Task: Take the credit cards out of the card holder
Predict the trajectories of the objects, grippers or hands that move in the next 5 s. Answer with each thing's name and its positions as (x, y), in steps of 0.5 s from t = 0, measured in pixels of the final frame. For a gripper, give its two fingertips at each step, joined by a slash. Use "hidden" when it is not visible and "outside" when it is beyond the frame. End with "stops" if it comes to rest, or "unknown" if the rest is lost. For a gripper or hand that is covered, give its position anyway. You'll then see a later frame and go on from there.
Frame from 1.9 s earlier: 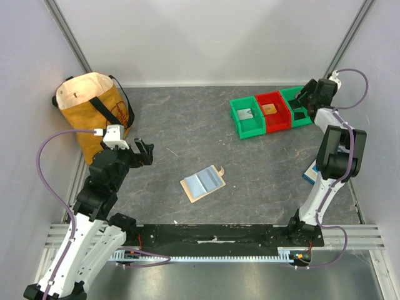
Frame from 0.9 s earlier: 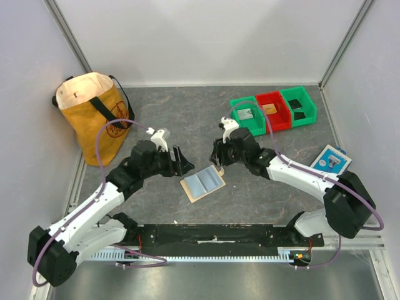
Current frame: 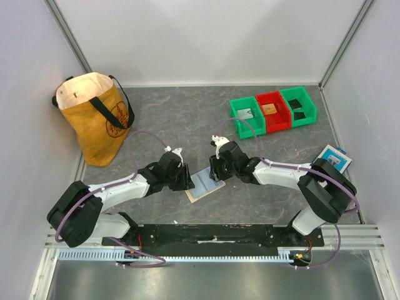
robot's left gripper: (189, 186)/(194, 186) (187, 187)/(190, 187) (187, 187)/(190, 187) (183, 181)/(187, 180) (186, 177)/(190, 176) (188, 186)/(192, 185) stops
robot's right gripper: (211, 175)/(216, 173) (212, 176)/(214, 175) (207, 180)/(208, 179) (193, 190)/(196, 187) (197, 182)/(203, 177) (210, 176)/(217, 172) (211, 179)/(217, 176) stops

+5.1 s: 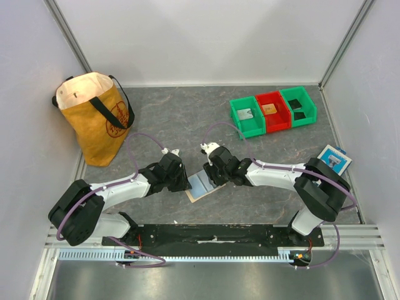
robot's right gripper: (210, 181)/(216, 177) (211, 182)/(218, 178) (211, 183)/(217, 179) (212, 183)/(217, 179) (211, 184)/(215, 181) (208, 183)/(211, 181) (200, 188)/(203, 185) (197, 191)/(201, 188) (200, 181)/(202, 179) (201, 184)/(203, 183) (201, 184)/(202, 184)

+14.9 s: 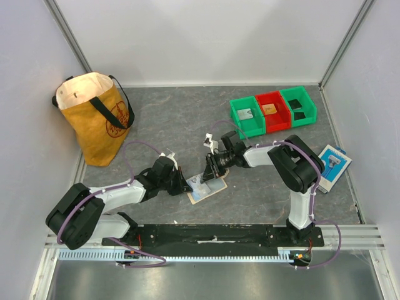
silver credit card: (200, 186) (203, 182) (213, 162) (230, 137) (250, 114) (248, 110) (246, 108) (246, 109) (245, 112) (245, 114) (244, 116)
robot's left gripper: (192, 190)/(192, 190) (192, 190)/(192, 190) (188, 191)/(189, 191) (163, 152)/(178, 147) (142, 145)/(160, 142) (140, 147)/(157, 143) (139, 147)/(156, 143) (139, 147)/(156, 143) (141, 148)/(157, 144) stops
robot's right gripper: (202, 182)/(203, 181) (205, 181)/(205, 181) (215, 168)/(215, 168) (234, 131)/(234, 131) (255, 114)/(255, 114) (255, 104)/(255, 104) (246, 106)/(246, 106) (246, 110)/(251, 117) (244, 94)/(251, 97) (240, 101)/(248, 102) (239, 106)/(247, 107)

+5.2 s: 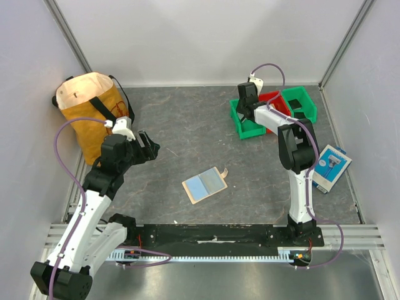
tan card holder with clear sleeves: (205, 186) (205, 186) (205, 186) (205, 186) (205, 186) (205, 185) (203, 187) (197, 190) stops
robot's left gripper: (142, 149)/(158, 145) (143, 149)/(159, 146) (157, 153)/(171, 151) (186, 170)/(197, 169) (193, 185)/(199, 185) (195, 187)/(198, 186) (194, 188)/(197, 187) (189, 190)/(192, 190) (184, 191)/(188, 190) (181, 181)/(189, 179) (191, 185)/(198, 182)
robot's right gripper: (243, 107)/(245, 108) (249, 112)/(249, 112) (233, 122)/(239, 122) (212, 167)/(219, 164) (211, 178)/(218, 176) (210, 181)/(215, 179) (205, 184)/(210, 182) (196, 185)/(203, 181) (199, 182)/(207, 178) (200, 179)/(205, 176) (207, 179)/(208, 178)

